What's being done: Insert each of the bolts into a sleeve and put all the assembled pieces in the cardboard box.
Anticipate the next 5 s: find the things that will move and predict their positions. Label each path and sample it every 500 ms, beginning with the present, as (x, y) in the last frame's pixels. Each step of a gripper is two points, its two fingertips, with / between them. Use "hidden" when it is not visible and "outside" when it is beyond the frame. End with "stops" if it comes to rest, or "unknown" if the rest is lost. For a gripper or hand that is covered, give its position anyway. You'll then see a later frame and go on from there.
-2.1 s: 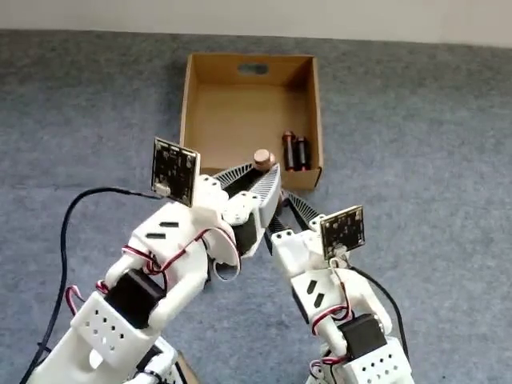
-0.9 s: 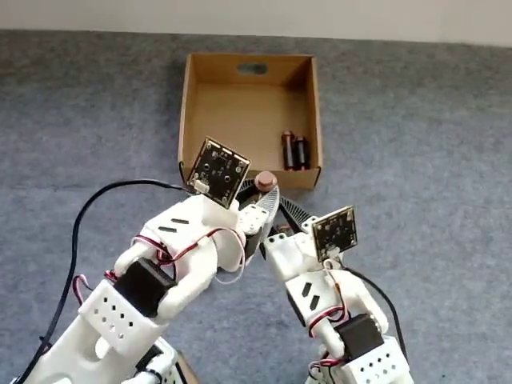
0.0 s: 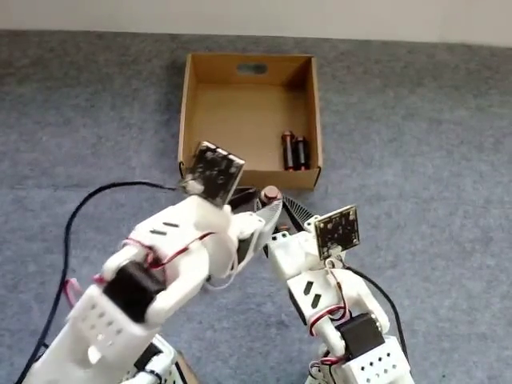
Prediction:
copper bolt: (272, 210) (273, 217) (283, 216) (292, 176) (261, 145) (268, 137) (262, 144) (262, 148) (265, 152) (276, 154) (276, 154)
black sleeve: (271, 206) (272, 214) (283, 214) (292, 174) hidden hidden hidden hidden hidden (276, 152) (276, 152)
left gripper: (254, 190)/(281, 201) (126, 202)/(144, 202) (86, 254)/(104, 251) (110, 264)/(130, 264) (114, 262)/(134, 264) stops
right gripper: (261, 204)/(282, 198) (258, 210)/(282, 206) (268, 209)/(295, 200) (273, 172)/(304, 157) (253, 142)/(274, 139) (260, 130)/(279, 128) (253, 140)/(272, 139) (253, 147)/(271, 146) (255, 147)/(278, 146) (268, 132)/(293, 130) (270, 110)/(298, 107)

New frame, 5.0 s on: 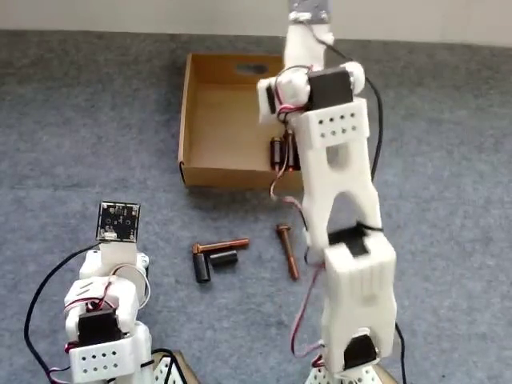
black sleeve: (202, 268) (202, 268) (202, 268) hidden hidden hidden (191, 270) stops
left gripper: (114, 262)/(134, 264) (104, 261)/(123, 260) (96, 259)/(114, 256) stops
right gripper: (270, 110)/(298, 107) (240, 198)/(260, 186) (216, 269)/(230, 250) (213, 271)/(227, 250) (214, 270)/(227, 251) (216, 268)/(227, 252) (243, 268)/(256, 256) (299, 268)/(316, 261) (320, 263)/(338, 259) stops

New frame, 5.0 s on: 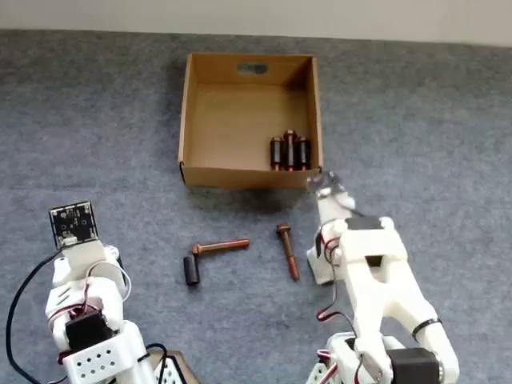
copper bolt: (221, 246) (221, 246) (221, 246) (221, 246) (221, 246) (221, 243) (220, 236) (221, 228) (222, 224) stops
left gripper: (93, 258)/(110, 254) (89, 250)/(108, 248) (109, 232)/(132, 237) (140, 220)/(165, 235) (181, 231)/(203, 254) (192, 236)/(206, 256) (195, 229)/(205, 243) (196, 221)/(210, 231) (201, 222)/(222, 224) (205, 228)/(233, 219) (206, 226)/(227, 215)
right gripper: (320, 262)/(338, 258) (316, 246)/(336, 244) (314, 242)/(336, 239) stops

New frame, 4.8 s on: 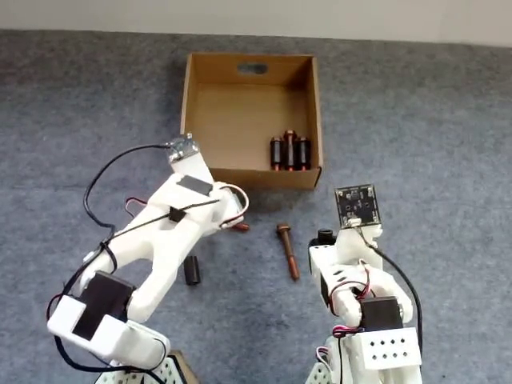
copper bolt: (222, 222) (217, 222) (216, 243) (215, 257) (217, 258) (221, 258) (224, 245) (225, 210) (234, 183) (256, 181) (266, 183)
black sleeve: (326, 240) (326, 240) (326, 240) (326, 240) (326, 240) (326, 240) (326, 238) (326, 234) (297, 209) (288, 199) (291, 192)
left gripper: (205, 227)/(233, 214) (207, 225)/(220, 216) (209, 237)/(222, 235) (210, 244)/(223, 246) (211, 244)/(225, 245) (216, 241)/(229, 242) (217, 227)/(232, 228) (213, 193)/(231, 194) (215, 168)/(237, 164) (237, 164)/(262, 163) (249, 162)/(275, 165)
right gripper: (313, 241)/(337, 238) (313, 241)/(337, 238) (313, 241)/(337, 238) (313, 241)/(337, 238) (313, 241)/(337, 238) (313, 241)/(337, 238) (313, 239)/(337, 236) (313, 236)/(337, 233) (285, 210)/(309, 204) (275, 199)/(299, 192) (279, 192)/(302, 184)

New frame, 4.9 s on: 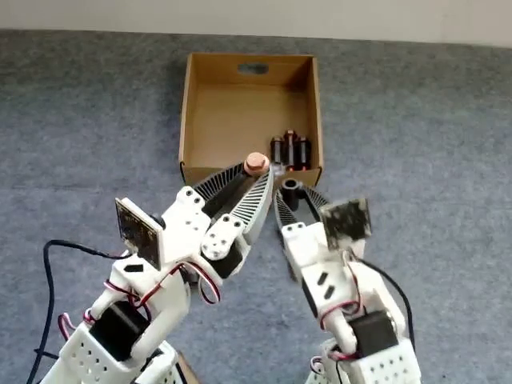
copper bolt: (263, 184) (279, 177) (296, 159) (285, 157) (283, 154) (290, 160) (293, 163) (292, 162) (293, 162) (291, 179) (288, 201)
left gripper: (246, 163)/(271, 166) (265, 156)/(290, 160) (290, 137)/(312, 145) (277, 135)/(299, 141) (272, 133)/(295, 137) (280, 139)/(304, 145) (284, 143)/(307, 149) (282, 142)/(306, 148) (285, 142)/(308, 148) (278, 161)/(303, 170) (270, 185)/(298, 197)

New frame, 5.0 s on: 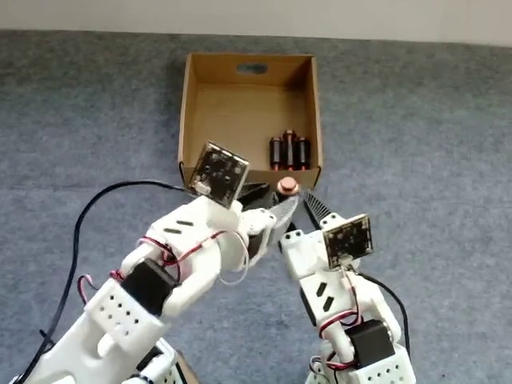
copper bolt: (288, 201) (288, 200) (292, 214) (287, 156) (261, 118) (248, 127) (251, 142) (251, 146) (259, 152) (260, 153) hidden
black sleeve: (288, 198) (288, 197) (291, 211) (287, 153) hidden hidden hidden hidden (258, 150) (259, 150) hidden
left gripper: (270, 185)/(298, 197) (198, 189)/(238, 202) (117, 223)/(133, 226) (119, 229)/(135, 233) (128, 236)/(145, 240) (134, 238)/(150, 244) stops
right gripper: (275, 194)/(302, 189) (274, 193)/(300, 186) (278, 208)/(303, 202) (270, 152)/(300, 144) (248, 114)/(273, 108) (239, 122)/(258, 119) (242, 139)/(261, 137) (242, 146)/(262, 144) (244, 142)/(267, 140) (252, 123)/(277, 119) (228, 149)/(253, 138)

